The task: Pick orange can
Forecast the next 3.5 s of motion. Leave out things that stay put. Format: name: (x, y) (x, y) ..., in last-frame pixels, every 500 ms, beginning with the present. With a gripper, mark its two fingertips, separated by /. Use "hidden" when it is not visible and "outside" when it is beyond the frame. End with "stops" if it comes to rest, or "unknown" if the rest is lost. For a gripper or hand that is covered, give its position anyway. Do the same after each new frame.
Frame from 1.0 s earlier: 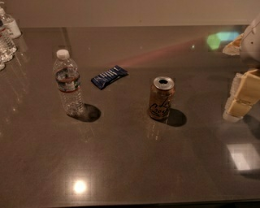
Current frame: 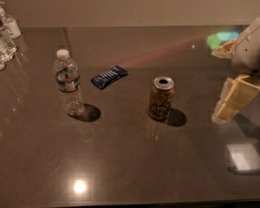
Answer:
orange LaCroix can: (161, 98) (161, 98) (161, 98) (161, 98) (161, 98) (160, 99) (161, 91) (163, 84)
robot gripper: (212, 54)/(217, 121) (194, 61)/(197, 123) (179, 65)/(180, 122) (168, 69)/(169, 120) (160, 74)/(160, 117) (154, 83)/(154, 106) (155, 74)/(155, 96) (158, 66)/(157, 89)

